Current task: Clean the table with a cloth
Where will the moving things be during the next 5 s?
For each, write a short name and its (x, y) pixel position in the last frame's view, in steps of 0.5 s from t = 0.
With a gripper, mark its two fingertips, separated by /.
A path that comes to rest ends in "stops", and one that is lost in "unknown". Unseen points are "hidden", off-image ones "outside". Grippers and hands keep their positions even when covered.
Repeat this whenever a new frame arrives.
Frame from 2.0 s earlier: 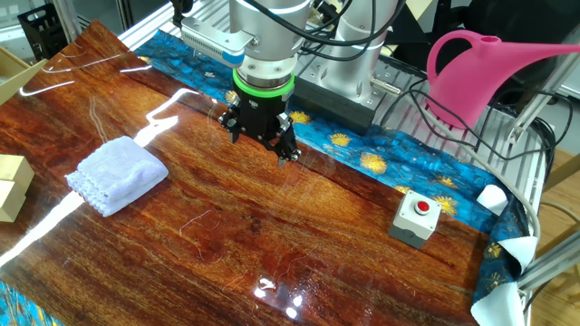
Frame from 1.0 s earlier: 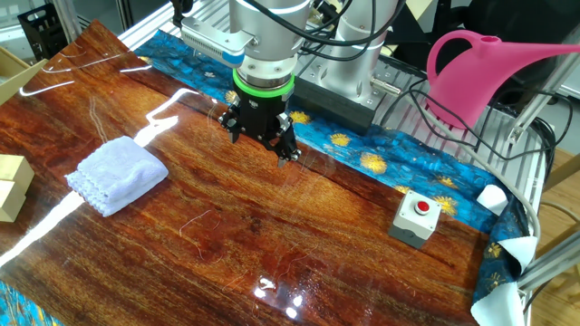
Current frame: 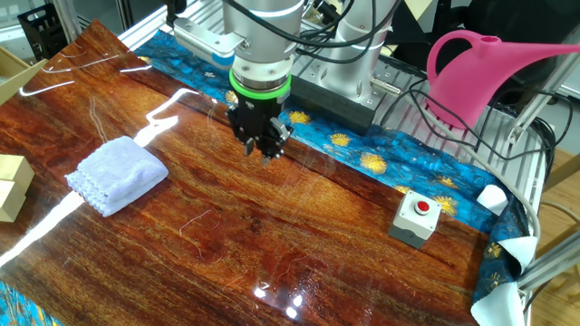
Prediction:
gripper: (267, 162)/(249, 151) (257, 157)/(256, 156) (255, 156)/(255, 156) (240, 154)/(240, 154) (230, 152)/(230, 152) (219, 155)/(219, 155) (205, 159)/(201, 157) (199, 165)/(177, 155) (195, 170)/(162, 156) (194, 169)/(170, 160) (183, 168)/(181, 167)

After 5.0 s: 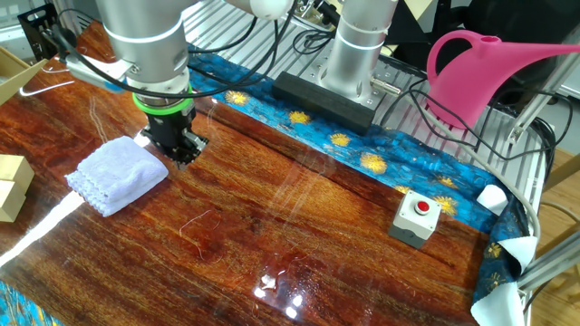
gripper: (183, 167)/(182, 167) (182, 167)/(182, 167) (183, 167)/(183, 167) (183, 167)/(183, 167) (183, 167)/(183, 167) (181, 168)/(180, 168) (169, 181)/(166, 179) (162, 191)/(142, 174) (157, 196)/(123, 168) (157, 196)/(122, 170) (154, 193)/(129, 176)

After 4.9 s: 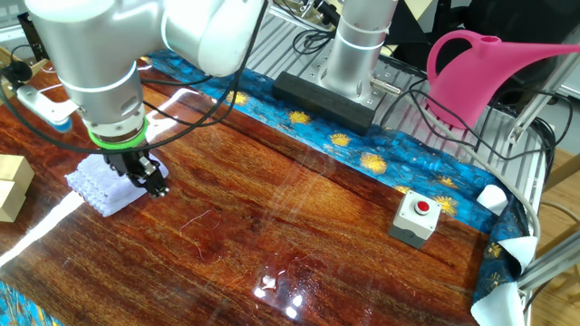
gripper: (157, 197)/(122, 173) (151, 192)/(133, 179) (142, 187)/(142, 186) (141, 188)/(141, 188) (142, 187)/(141, 186) (136, 188)/(125, 175) (127, 189)/(103, 164) (127, 192)/(100, 162) (131, 196)/(104, 166) (134, 200)/(107, 171) (133, 198)/(110, 175)

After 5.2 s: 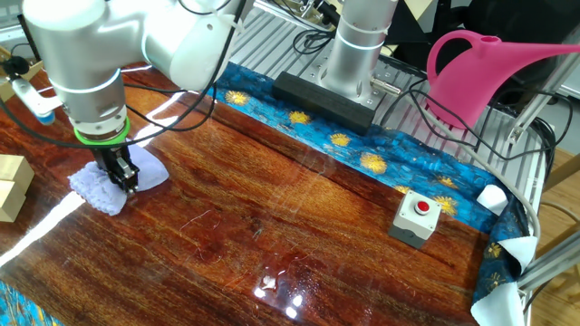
lavender cloth: (118, 177) (118, 177) (121, 178) (129, 182) (139, 188) (144, 192) (151, 194) (151, 195) (151, 196) stops
gripper: (128, 193)/(113, 178) (123, 187)/(120, 184) (126, 190)/(123, 188) (135, 196)/(133, 194) (145, 200)/(143, 197) (156, 204)/(154, 201) stops

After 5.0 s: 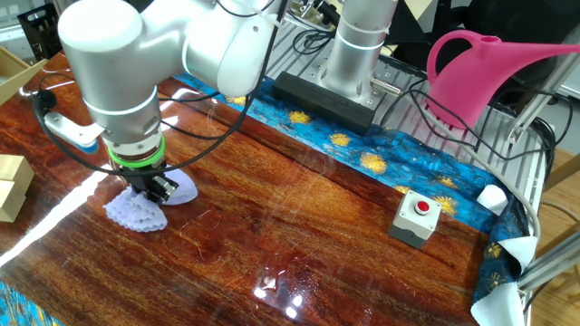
lavender cloth: (150, 199) (157, 204) (169, 211) (180, 216) (193, 219) (203, 222) (212, 227) (217, 232) (217, 237) stops
gripper: (156, 205)/(153, 203) (163, 207)/(160, 206) (175, 215)/(172, 213) (187, 220)/(184, 218) (201, 223)/(198, 221) (210, 228)/(207, 225) (218, 234)/(215, 231) (226, 236)/(223, 233) (223, 242)/(221, 239) stops

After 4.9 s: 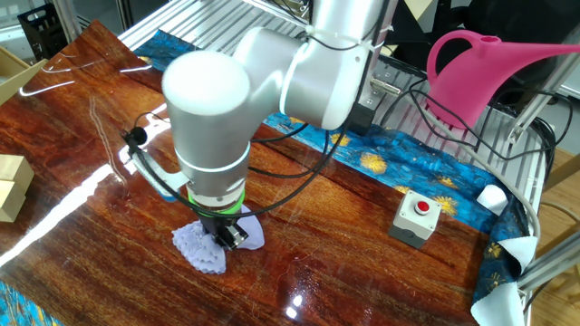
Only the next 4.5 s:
lavender cloth: (217, 238) (217, 238) (217, 238) (216, 239) (216, 239) (229, 246) (242, 254) (255, 262) (267, 265) (279, 266)
gripper: (222, 245)/(220, 243) (222, 245)/(219, 242) (223, 244)/(219, 242) (222, 245)/(219, 243) (223, 246)/(220, 244) (239, 253)/(236, 251) (253, 262)/(250, 260) (264, 268)/(261, 265) (275, 273)/(272, 270) (287, 277)/(285, 273)

